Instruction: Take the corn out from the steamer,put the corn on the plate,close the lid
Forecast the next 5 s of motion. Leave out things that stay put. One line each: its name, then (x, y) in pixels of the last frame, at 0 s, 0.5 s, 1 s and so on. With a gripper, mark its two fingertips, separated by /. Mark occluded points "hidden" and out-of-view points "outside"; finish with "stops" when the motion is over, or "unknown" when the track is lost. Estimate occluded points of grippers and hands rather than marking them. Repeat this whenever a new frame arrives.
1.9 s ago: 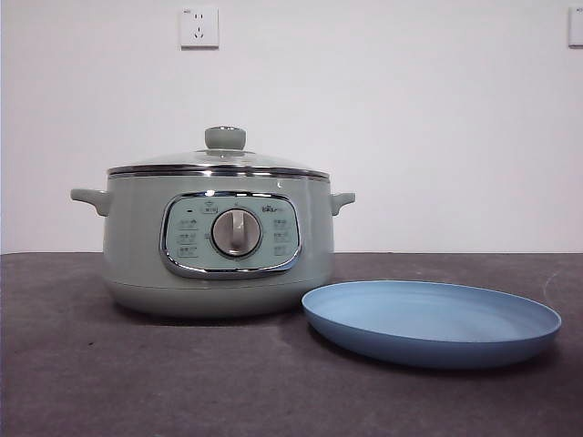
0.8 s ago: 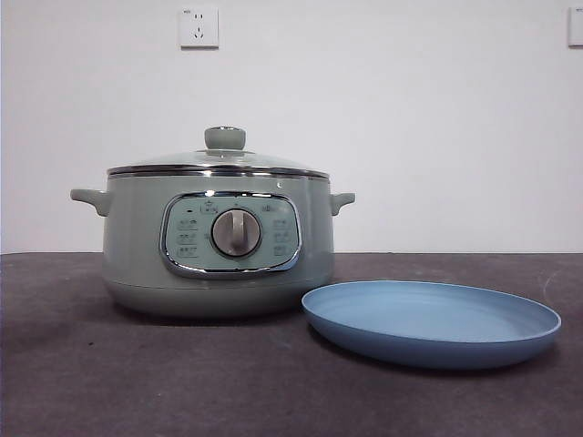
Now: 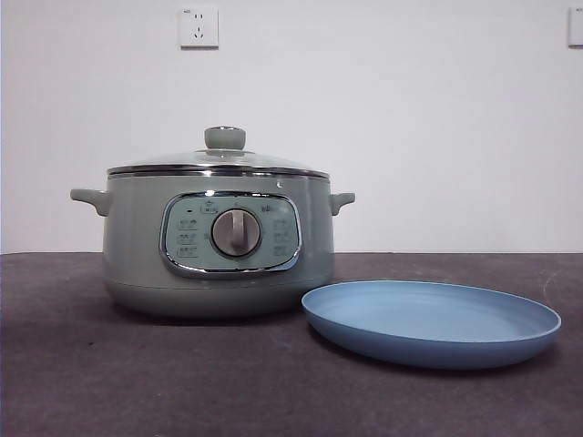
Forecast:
glass lid with knob: (220, 160) (220, 160) (220, 160) (220, 160) (220, 160) (220, 160) (220, 160) (220, 159) (213, 83) hidden hidden
left gripper: outside outside outside (175, 83)/(229, 60) (200, 140)/(253, 129) (205, 148)/(249, 146) (212, 148)/(248, 147) (212, 147)/(248, 146) (203, 61)/(241, 60) outside outside
right gripper: outside outside outside outside outside outside outside outside outside (428, 0)/(467, 8) (289, 4)/(352, 65)

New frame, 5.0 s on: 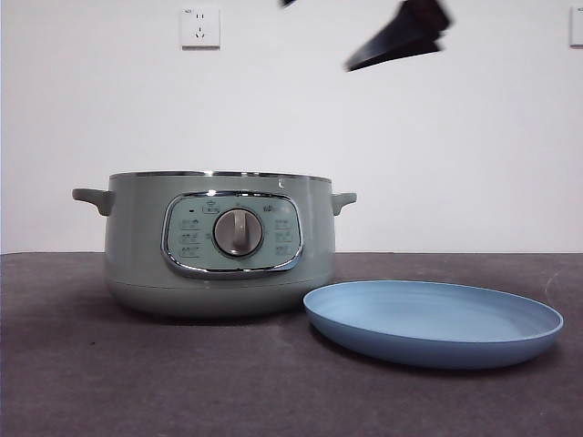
glass lid with knob: hidden hidden hidden hidden hidden hidden hidden hidden hidden (220, 124) (222, 145)
yellow corn cob: hidden hidden hidden hidden (289, 82) (427, 138) (433, 295) (437, 308) (432, 307) stops
left gripper: outside outside outside outside outside outside outside outside outside (210, 98)/(250, 98) (214, 122)/(252, 123)
right gripper: (283, 5)/(347, 67) (172, 113)/(247, 135) (183, 220)/(247, 227) (199, 203)/(234, 203) (259, 81)/(294, 72) (389, 142)/(428, 127) (393, 283)/(430, 280) (396, 294)/(435, 291) outside outside outside

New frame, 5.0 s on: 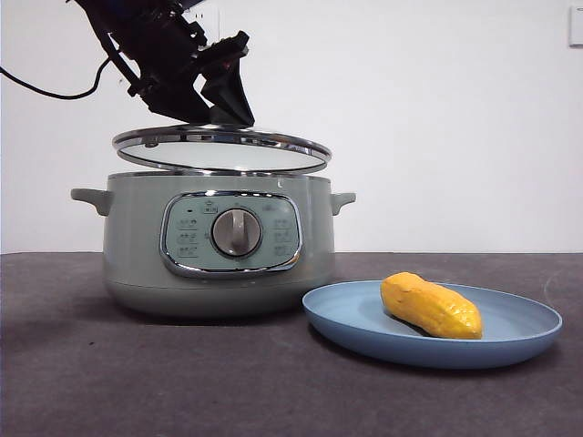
glass lid with knob: (222, 146) (221, 158) stops
left gripper: (214, 123)/(252, 124) (214, 145)/(251, 144) (211, 147)/(249, 147) (206, 149)/(250, 145) (183, 112)/(240, 97) (157, 52)/(217, 21) outside outside outside outside outside

